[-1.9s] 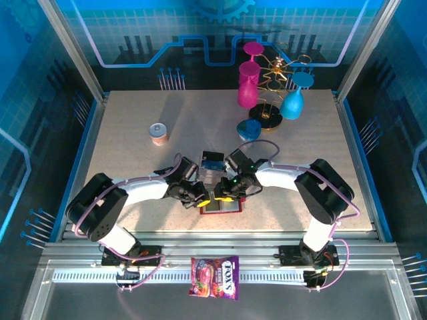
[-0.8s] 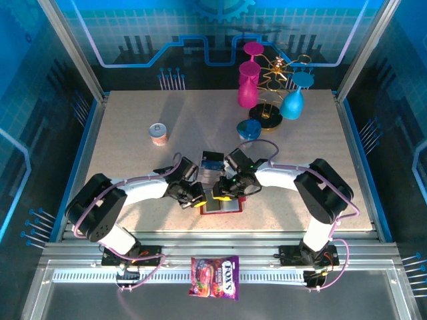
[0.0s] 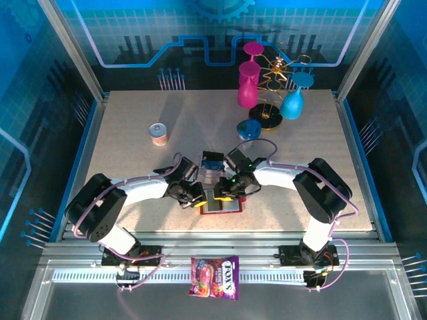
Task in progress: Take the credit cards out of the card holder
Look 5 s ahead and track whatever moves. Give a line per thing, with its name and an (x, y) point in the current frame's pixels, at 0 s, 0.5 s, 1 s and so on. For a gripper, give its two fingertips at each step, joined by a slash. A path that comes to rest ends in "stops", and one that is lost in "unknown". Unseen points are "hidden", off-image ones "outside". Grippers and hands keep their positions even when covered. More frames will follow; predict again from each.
black credit card: (215, 200) (215, 200) (216, 200) (216, 200) (216, 200) (216, 200) (215, 200) (214, 200) (218, 200) (223, 200) (227, 199)
robot's right gripper: (216, 198)/(222, 199) (216, 198)/(222, 199) (215, 194)/(220, 195) (219, 197)/(223, 199) (219, 197)/(223, 198) (221, 199)/(224, 200) (220, 200)/(223, 201) (220, 200)/(221, 200) (224, 200)/(225, 200) (228, 199)/(230, 199) (232, 197)/(233, 198)

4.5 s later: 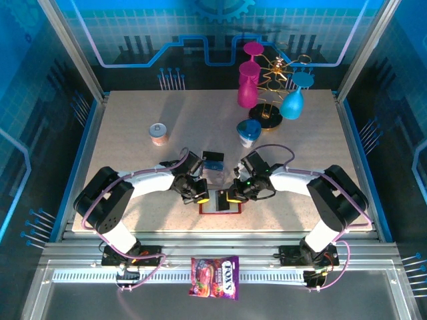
black credit card: (223, 200) (227, 199) (226, 199) (225, 199) (225, 193) (226, 187) (226, 181) (219, 166) (217, 154) stops
robot's left gripper: (207, 200)/(207, 200) (207, 200)/(207, 200) (207, 200)/(207, 200) (207, 200)/(207, 200) (205, 198)/(206, 197) (199, 193)/(201, 192) (192, 195)/(194, 194) (189, 195)/(190, 194) stops
robot's right gripper: (228, 199)/(230, 199) (232, 197)/(233, 197) (227, 199)/(230, 199) (228, 198)/(229, 199) (228, 193)/(228, 193) (229, 184)/(229, 184) (231, 184)/(231, 183) (224, 166)/(224, 166) (218, 153)/(218, 152) stops

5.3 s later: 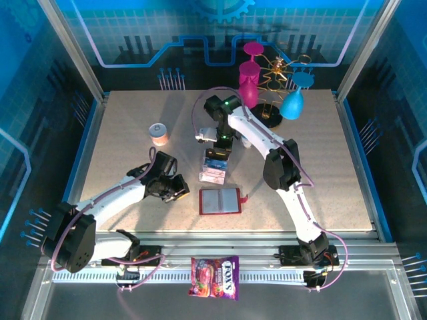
robot's left gripper: (186, 193)/(187, 192) (186, 193)/(187, 192) (186, 194)/(187, 193) (189, 193)/(191, 192) (195, 197)/(197, 196) (200, 199)/(202, 199) (201, 201)/(202, 201) stops
robot's right gripper: (221, 153)/(221, 153) (221, 153)/(221, 151) (220, 150)/(220, 145) (222, 147)/(224, 143) (220, 165)/(223, 162) (223, 183)/(227, 181) (219, 191)/(222, 191) (214, 198)/(219, 198) (211, 202)/(216, 202) stops

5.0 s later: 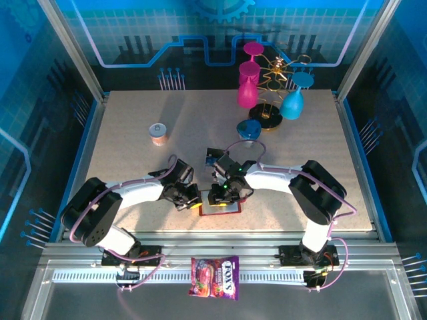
robot's left gripper: (200, 204)/(200, 204) (199, 204)/(200, 204) (199, 201)/(203, 199) (204, 200)/(210, 196) (204, 201)/(212, 197) (205, 201)/(212, 197) (207, 201)/(212, 198) (208, 199)/(213, 196) (215, 193)/(221, 189) (222, 196)/(228, 193) (226, 197)/(232, 194)
robot's right gripper: (212, 204)/(218, 204) (213, 204)/(219, 205) (214, 204)/(220, 204) (215, 203)/(220, 204) (215, 203)/(220, 204) (215, 202)/(219, 204) (215, 202)/(219, 204) (220, 199)/(225, 201) (228, 192)/(233, 194) (234, 191)/(239, 194) (237, 192)/(242, 195)

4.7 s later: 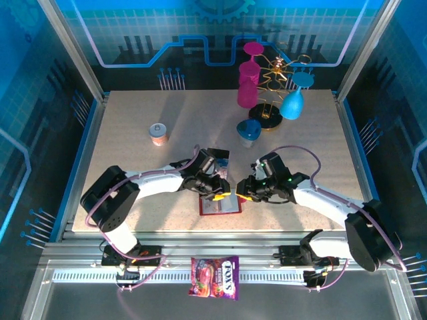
robot's left gripper: (224, 196)/(230, 194) (225, 197)/(232, 194) (224, 198)/(233, 194) (225, 200)/(233, 196) (224, 195)/(233, 191) (210, 198)/(217, 194) (205, 201)/(208, 199) (205, 204)/(206, 203) stops
robot's right gripper: (236, 192)/(241, 195) (237, 192)/(242, 195) (237, 192)/(242, 195) (238, 192)/(243, 195) (236, 192)/(241, 195) (228, 193)/(233, 196) (217, 199)/(221, 201) (213, 202)/(217, 204) (214, 203)/(219, 204) stops

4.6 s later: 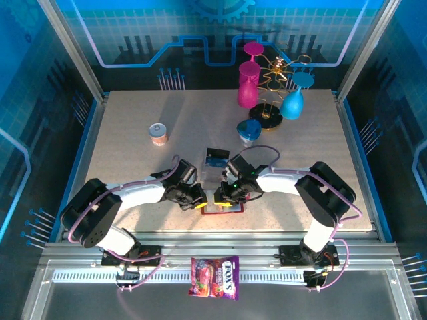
pale pink credit card: (215, 201) (215, 201) (216, 201) (216, 201) (216, 201) (216, 201) (217, 201) (218, 201) (220, 200) (223, 199) (227, 198)
robot's right gripper: (216, 202)/(221, 204) (217, 202)/(222, 204) (218, 200)/(222, 202) (221, 197)/(226, 199) (221, 197)/(225, 199) (221, 200)/(225, 201) (219, 200)/(223, 202) (221, 200)/(222, 201) (225, 199)/(226, 199) (230, 197)/(231, 197) (231, 196)/(232, 197)

